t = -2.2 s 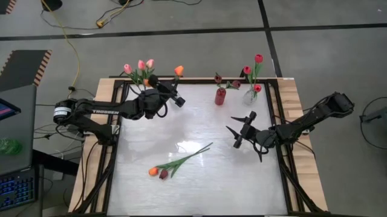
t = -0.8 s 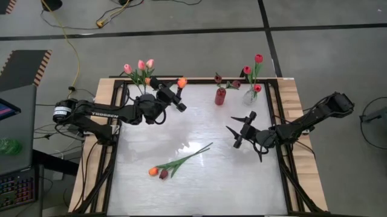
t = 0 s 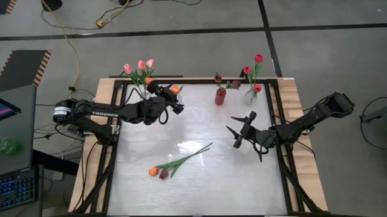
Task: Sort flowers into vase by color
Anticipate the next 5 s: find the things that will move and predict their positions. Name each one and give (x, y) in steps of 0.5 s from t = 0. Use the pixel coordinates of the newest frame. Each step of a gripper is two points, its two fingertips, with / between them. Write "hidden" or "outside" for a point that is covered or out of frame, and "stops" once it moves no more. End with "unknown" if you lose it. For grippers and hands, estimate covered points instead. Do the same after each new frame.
robot's left gripper: (173, 84)/(178, 88) (173, 86)/(178, 90) (170, 84)/(179, 91) (171, 85)/(180, 92) (171, 85)/(179, 94) (171, 91)/(178, 100) (175, 119)/(180, 129) (175, 152)/(177, 162) (181, 163)/(183, 173) (181, 164)/(183, 173) (182, 160)/(185, 170)

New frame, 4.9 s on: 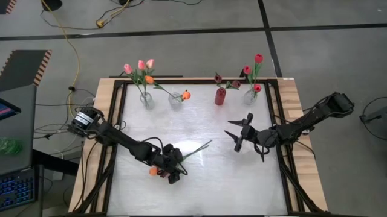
dark red tulip: (183, 159) (183, 158) (181, 159) (180, 159) (179, 159) (178, 159) (178, 157) (179, 156) (184, 154) (192, 151) (196, 147)
robot's left gripper: (182, 162)/(184, 172) (182, 158)/(185, 168) (180, 160)/(183, 170) (177, 160)/(179, 170) (176, 160)/(178, 165) (177, 160)/(178, 163) (177, 158)/(178, 161) (178, 158)/(178, 158) (180, 156)/(180, 156) (192, 153)/(192, 153) (201, 146)/(201, 146)
robot's right gripper: (224, 130)/(228, 121) (224, 130)/(228, 121) (224, 131)/(228, 121) (224, 131)/(228, 121) (224, 131)/(228, 121) (224, 131)/(228, 121) (224, 130)/(228, 121) (224, 131)/(228, 121) (224, 132)/(227, 123) (223, 139)/(225, 128) (221, 143)/(222, 132)

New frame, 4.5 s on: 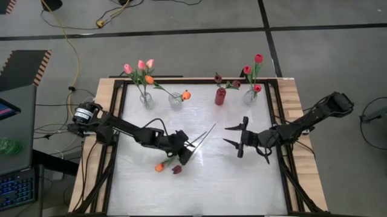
dark red tulip: (192, 151) (196, 147) (200, 144) (203, 143) (203, 144) (203, 145) (214, 138) (224, 129) (226, 109) (224, 99) (223, 94)
robot's left gripper: (192, 153)/(192, 153) (201, 146)/(201, 146) (203, 142)/(203, 142) (204, 142)/(204, 142) (204, 142)/(204, 142) (204, 140)/(205, 142) (202, 137)/(203, 141) (183, 122)/(185, 126) (179, 122)/(180, 126) (180, 118)/(181, 123) (179, 118)/(181, 123)
robot's right gripper: (223, 139)/(225, 128) (221, 143)/(222, 132) (206, 149)/(206, 141) (204, 142)/(204, 136) (204, 140)/(204, 139) (204, 142)/(204, 142) (214, 138)/(214, 138) (225, 124)/(226, 124) (223, 108)/(224, 107) (219, 95)/(219, 94) (220, 87)/(221, 86)

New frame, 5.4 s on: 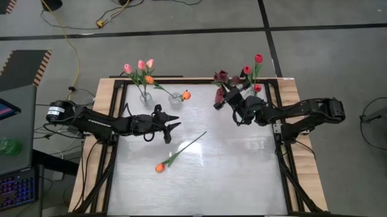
dark red tulip: (224, 86) (223, 87) (222, 86) (223, 83) (223, 84) (222, 88) (218, 89) stops
robot's left gripper: (179, 118)/(181, 122) (179, 118)/(181, 122) (179, 117)/(181, 121) (179, 117)/(181, 121) (179, 117)/(181, 121) (179, 117)/(181, 121) (179, 117)/(181, 122) (179, 118)/(181, 122) (179, 118)/(181, 122) (179, 120)/(181, 124) (181, 129)/(181, 133)
robot's right gripper: (221, 81)/(221, 80) (220, 81)/(221, 80) (220, 82)/(221, 81) (221, 81)/(222, 80) (221, 82)/(223, 81) (219, 86)/(225, 82) (218, 94)/(226, 89) (217, 99)/(224, 93) (216, 114)/(221, 108) (215, 124)/(219, 117) (215, 126)/(219, 119)

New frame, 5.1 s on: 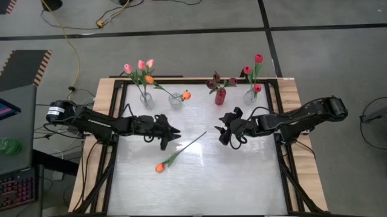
orange tulip: (177, 154) (177, 154) (177, 154) (177, 154) (178, 153) (180, 153) (184, 152) (189, 150) (197, 143) (204, 134) (205, 133)
robot's left gripper: (181, 132)/(181, 136) (179, 143)/(179, 149) (175, 149)/(176, 156) (175, 154)/(177, 161) (175, 154)/(177, 160) (177, 155)/(178, 157) (181, 156)/(181, 156) (189, 153)/(189, 153) (199, 142)/(199, 142) (204, 136)/(204, 136) (204, 136)/(205, 136)
robot's right gripper: (215, 126)/(219, 119) (215, 127)/(219, 120) (215, 127)/(219, 120) (214, 132)/(218, 124) (214, 134)/(217, 126) (212, 136)/(215, 127) (212, 143)/(213, 133) (212, 143)/(212, 133) (213, 145)/(211, 136) (210, 139)/(209, 131) (205, 135)/(203, 129)

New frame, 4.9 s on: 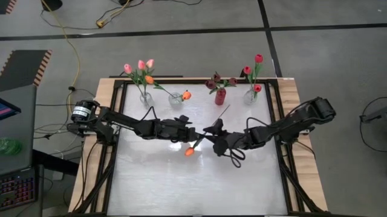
orange tulip: (205, 133) (205, 134) (205, 136) (204, 138) (203, 138) (201, 135) (198, 131) (197, 129) stops
robot's left gripper: (204, 136)/(205, 136) (204, 137)/(204, 137) (204, 136)/(205, 137) (203, 132)/(205, 136) (195, 123)/(196, 128) (172, 124)/(172, 130) (179, 130)/(179, 136) (197, 128)/(199, 133) (199, 125)/(201, 129) (200, 126)/(200, 127) (200, 126)/(200, 126)
robot's right gripper: (205, 136)/(204, 129) (203, 132)/(202, 130) (203, 132)/(203, 132) (204, 134)/(204, 134) (203, 136)/(203, 135) (202, 135)/(203, 134) (198, 131)/(198, 130) (196, 129)/(196, 128) (196, 128)/(196, 128) (196, 129)/(196, 127) (196, 132)/(198, 124)

